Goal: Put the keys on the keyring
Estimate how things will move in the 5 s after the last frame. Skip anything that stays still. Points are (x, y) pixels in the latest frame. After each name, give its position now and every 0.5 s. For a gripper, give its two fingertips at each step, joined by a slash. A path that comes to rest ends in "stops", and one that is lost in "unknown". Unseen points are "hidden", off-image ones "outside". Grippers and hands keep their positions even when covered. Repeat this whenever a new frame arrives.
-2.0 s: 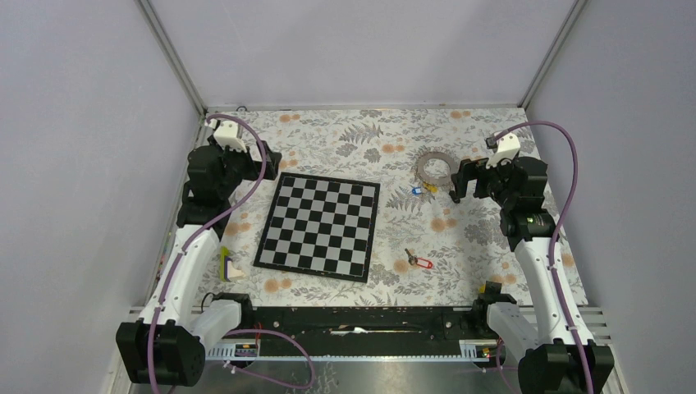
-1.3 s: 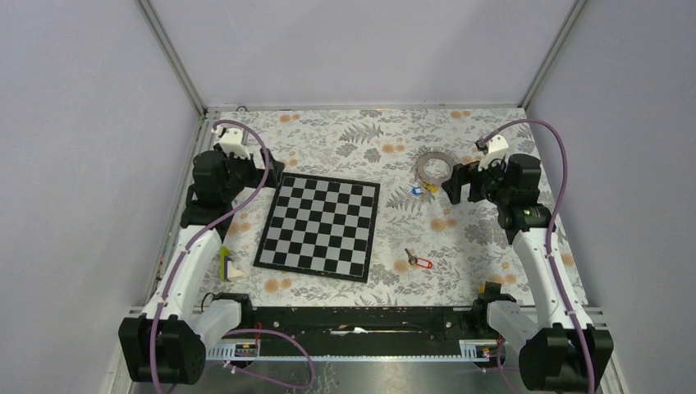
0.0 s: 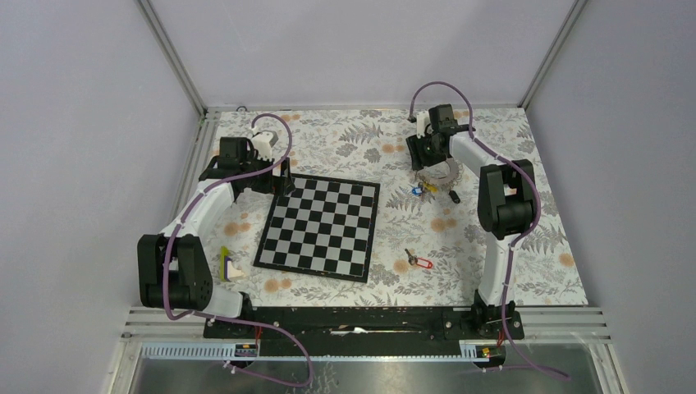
large metal keyring with tagged keys: (436, 169) (436, 169) (436, 169) (436, 169) (436, 169) (437, 176) (430, 193) (419, 204) (402, 203) (392, 198) (387, 199)
robot's left gripper: (269, 182)/(294, 187) (269, 182)/(294, 187) (269, 182)/(295, 187) (270, 181)/(295, 187) (270, 181)/(295, 187) (271, 181)/(296, 187) (298, 180)/(316, 191) (343, 176)/(350, 188) (376, 180)/(380, 186) stops
robot's right gripper: (413, 168)/(425, 164) (416, 156)/(424, 153) (411, 157)/(418, 155) (411, 159)/(414, 158) (414, 157)/(415, 157) (414, 168)/(414, 168) (407, 193)/(407, 193) (404, 190)/(404, 190) (395, 182)/(395, 182) (390, 177)/(390, 177) (390, 176)/(390, 176)

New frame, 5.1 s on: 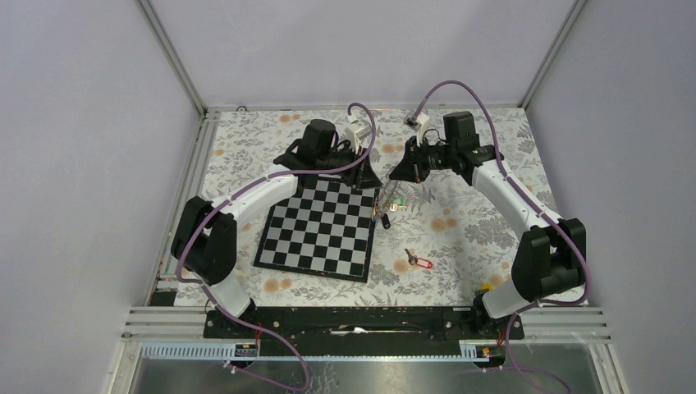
large metal keyring with tagged keys: (386, 199) (384, 204) (382, 205) (382, 207) (382, 208) (381, 209) (377, 213) (380, 213) (387, 211) stops
robot's left gripper: (378, 180)/(382, 184) (378, 180)/(381, 186) (380, 180)/(381, 188) (379, 185)/(379, 194) (381, 191)/(381, 192) (379, 194)/(379, 194) (374, 201)/(374, 201) (380, 195)/(380, 196) (384, 192)/(384, 192) (384, 193)/(384, 194) (382, 181)/(381, 190)
robot's right gripper: (389, 176)/(389, 176) (387, 182)/(387, 182) (386, 185)/(386, 185) (385, 186)/(385, 186) (386, 188)/(386, 188) (386, 188)/(386, 188) (386, 189)/(388, 185) (387, 192)/(389, 185) (386, 193)/(387, 189) stops

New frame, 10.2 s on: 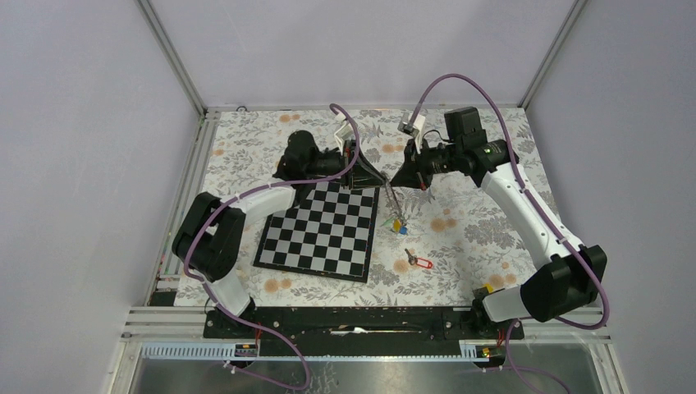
large metal keyring with tagged keys: (394, 204) (388, 200) (389, 202) (388, 204) (386, 206) (384, 207) (382, 202) stops

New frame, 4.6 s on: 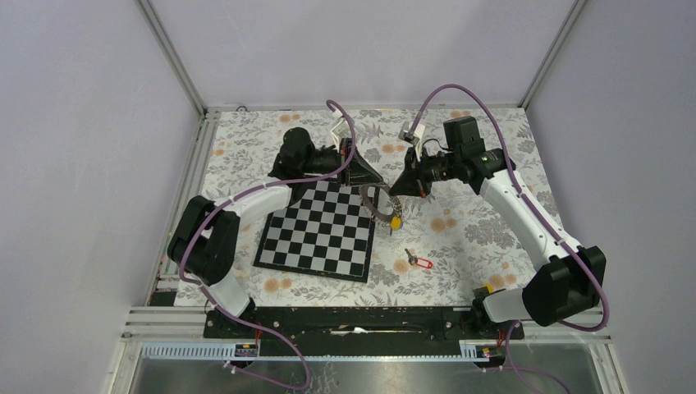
large metal keyring with tagged keys: (381, 202) (385, 201) (388, 197) (388, 195) (389, 195) (393, 203) (396, 209) (397, 204) (390, 208) stops
robot's right gripper: (391, 190)/(391, 190) (393, 189)/(393, 189) (395, 186)/(395, 186) (395, 185)/(395, 185) (394, 183)/(394, 183) (395, 187)/(400, 178) (399, 188)/(402, 181) (396, 187)/(398, 181) (396, 183)/(396, 182) (395, 187)/(396, 185) (397, 189)/(397, 189)

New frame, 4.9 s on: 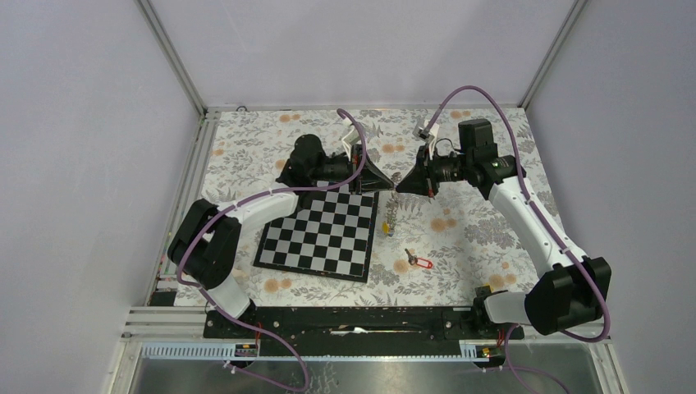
large metal keyring with tagged keys: (391, 208) (389, 211) (396, 211) (396, 211) (391, 211) (392, 210) (382, 202) (384, 197) (385, 198) (383, 200) (389, 192)
robot's left gripper: (394, 185)/(394, 185) (394, 175)/(394, 182) (394, 183)/(393, 189) (396, 188)/(396, 192) (395, 192)/(395, 192) (395, 188)/(395, 188) (388, 179)/(388, 179) (386, 172)/(386, 172) stops
robot's right gripper: (396, 188)/(396, 188) (397, 186)/(397, 186) (397, 193)/(397, 193) (396, 193)/(396, 193) (395, 193)/(397, 190) (398, 180)/(401, 174) (399, 179)/(401, 174) (393, 181)/(394, 175) stops

